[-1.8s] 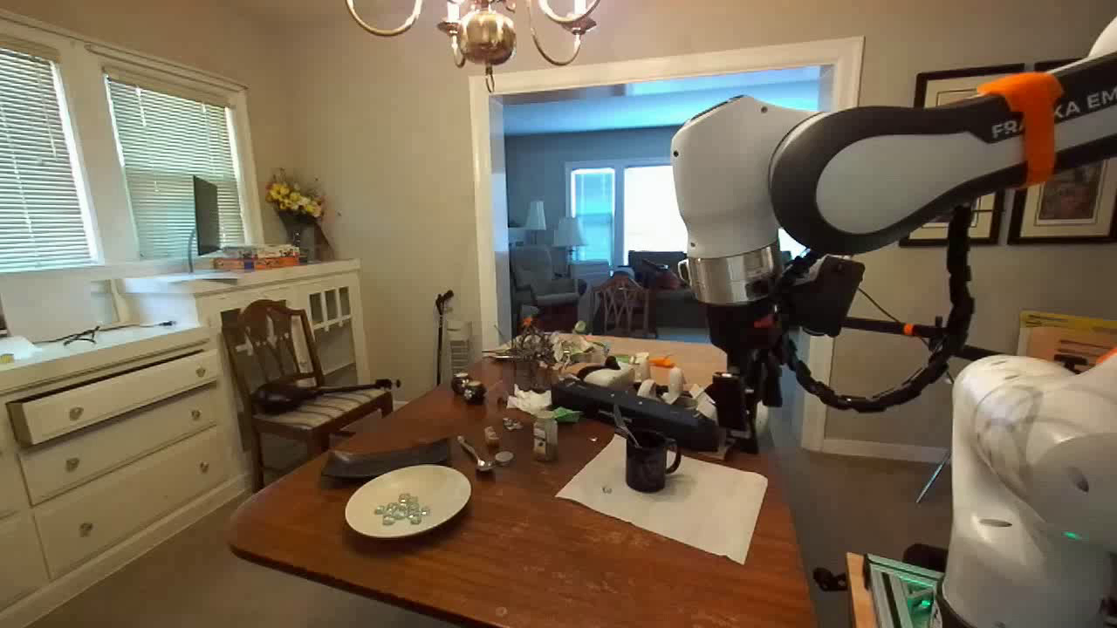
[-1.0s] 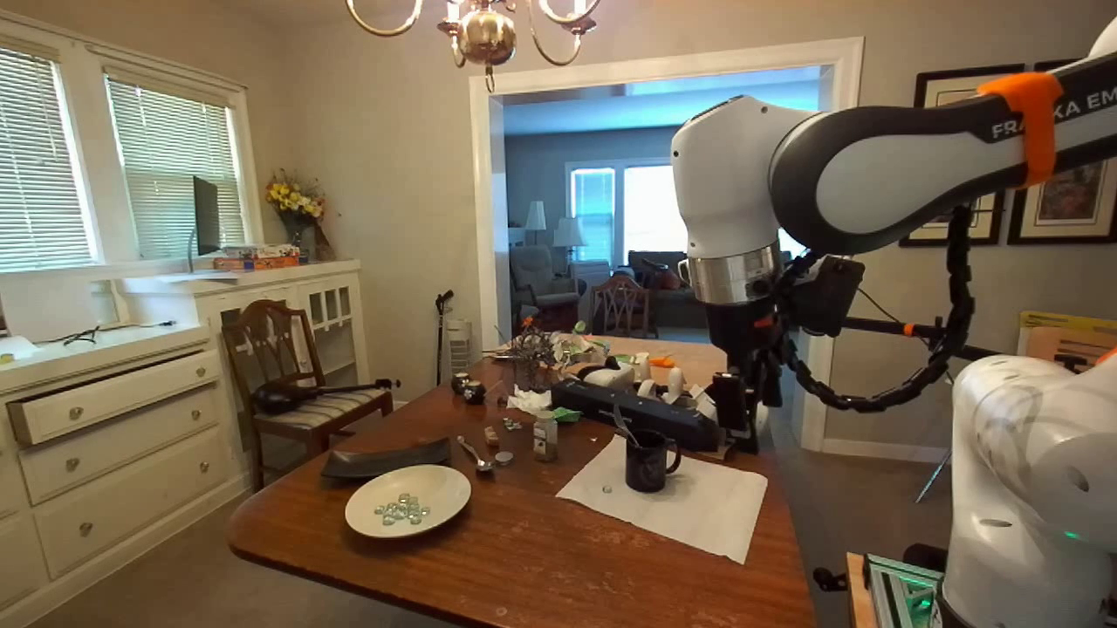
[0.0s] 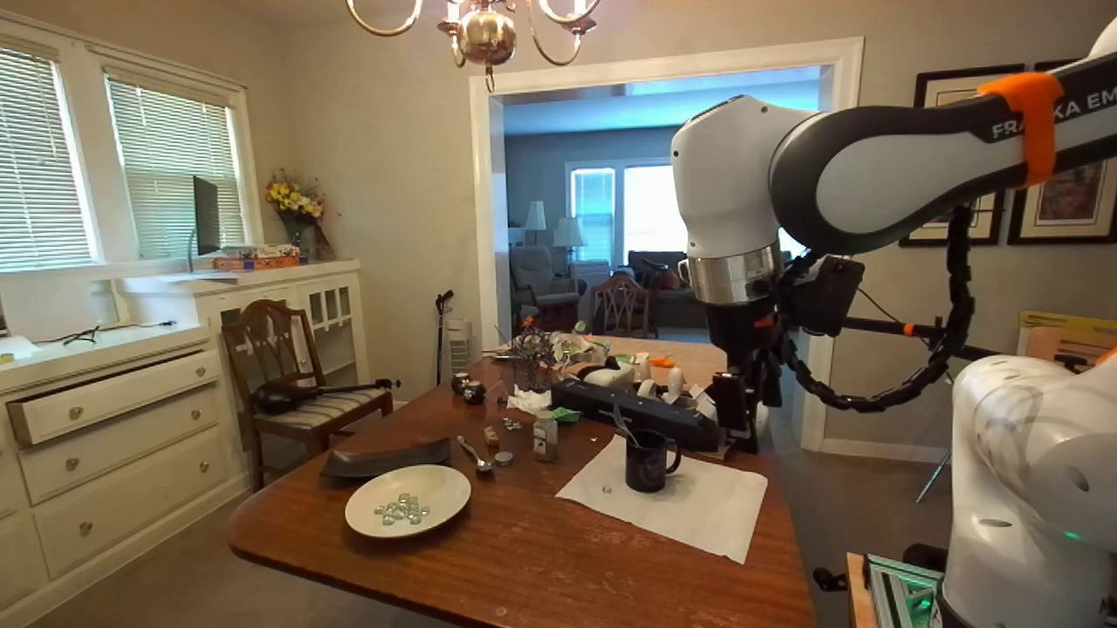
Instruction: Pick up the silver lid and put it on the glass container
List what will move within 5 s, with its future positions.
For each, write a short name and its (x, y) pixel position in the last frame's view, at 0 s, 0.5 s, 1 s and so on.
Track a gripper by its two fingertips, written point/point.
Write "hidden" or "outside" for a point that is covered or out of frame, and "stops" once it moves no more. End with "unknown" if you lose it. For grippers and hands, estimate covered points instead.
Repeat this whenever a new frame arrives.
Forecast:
gripper: (770, 405)/(749, 448) (752, 384)/(726, 421) (722, 339)/(691, 361) (715, 335)/(682, 355) (715, 335)/(682, 355) (713, 330)/(682, 350) (681, 277)/(659, 298) (630, 247)/(612, 263) (565, 256)/(549, 271) (535, 285)/(520, 301) (533, 287)/(519, 303)

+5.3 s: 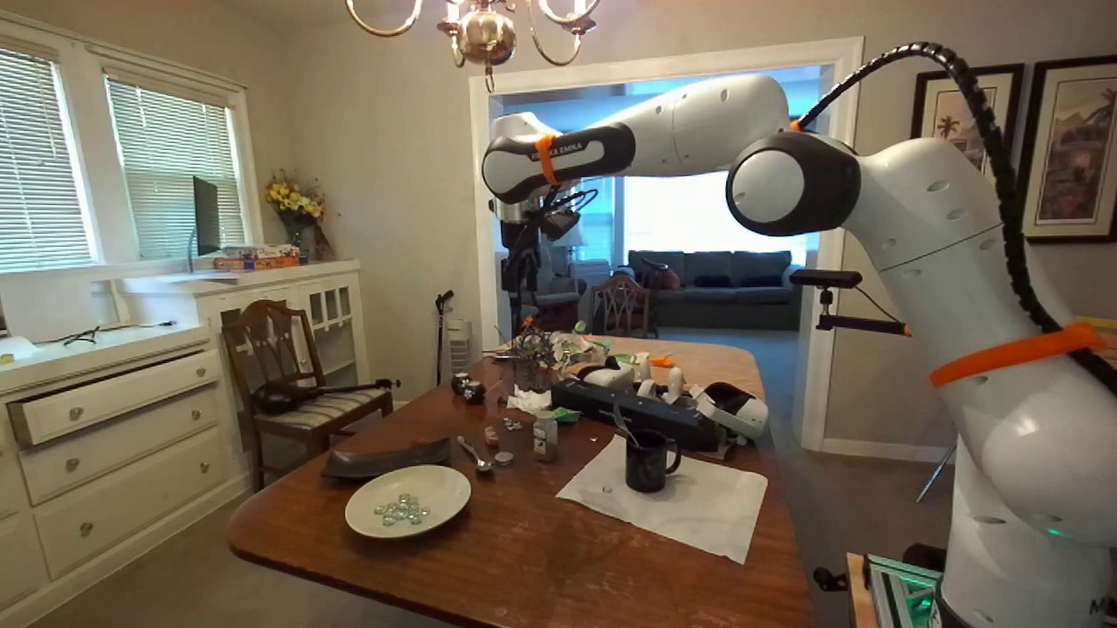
gripper: (533, 291)/(519, 307) (530, 352)/(520, 366) (527, 391)/(517, 406) (533, 408)/(522, 422) (531, 406)/(521, 419) (528, 413)/(516, 427) (522, 423)/(509, 440) (522, 433)/(510, 448) (520, 438)/(506, 454) stops

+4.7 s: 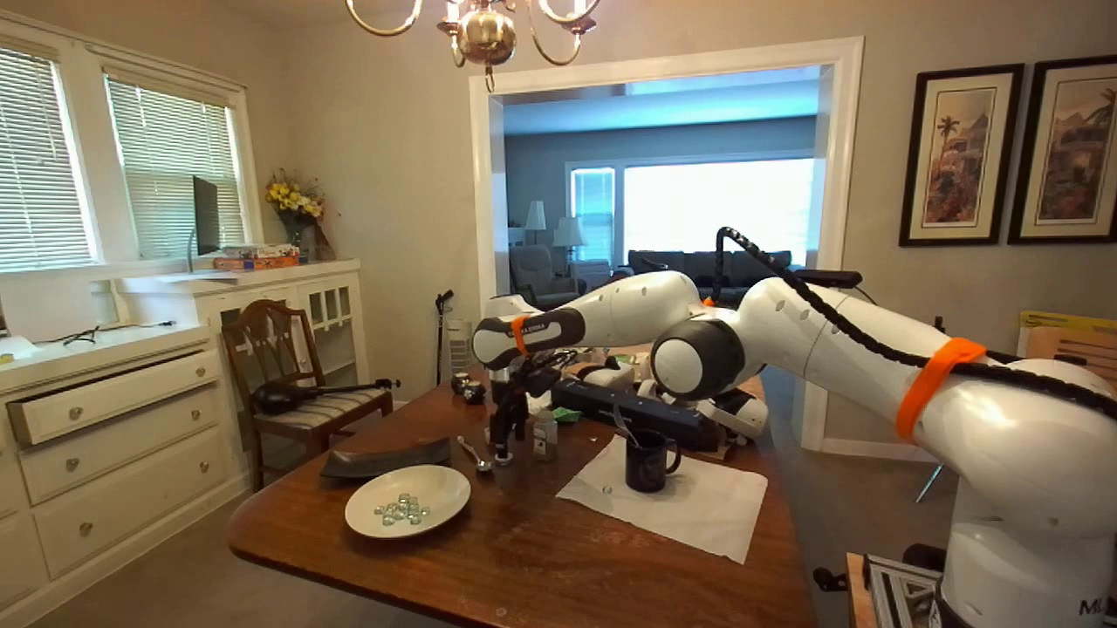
silver lid: (503, 457) (503, 457) (503, 457) (504, 456) (505, 456) (508, 451) (515, 430) (523, 408) (533, 391) (539, 398) (539, 404)
gripper: (521, 441)/(506, 457) (517, 447)/(502, 464) (514, 451)/(499, 469) (515, 449)/(499, 467) (515, 453)/(504, 465) (514, 453)/(506, 463) (508, 446)/(498, 455) (520, 407)/(509, 414) (538, 393)/(527, 397) (549, 401)/(537, 406) (547, 406)/(535, 411)

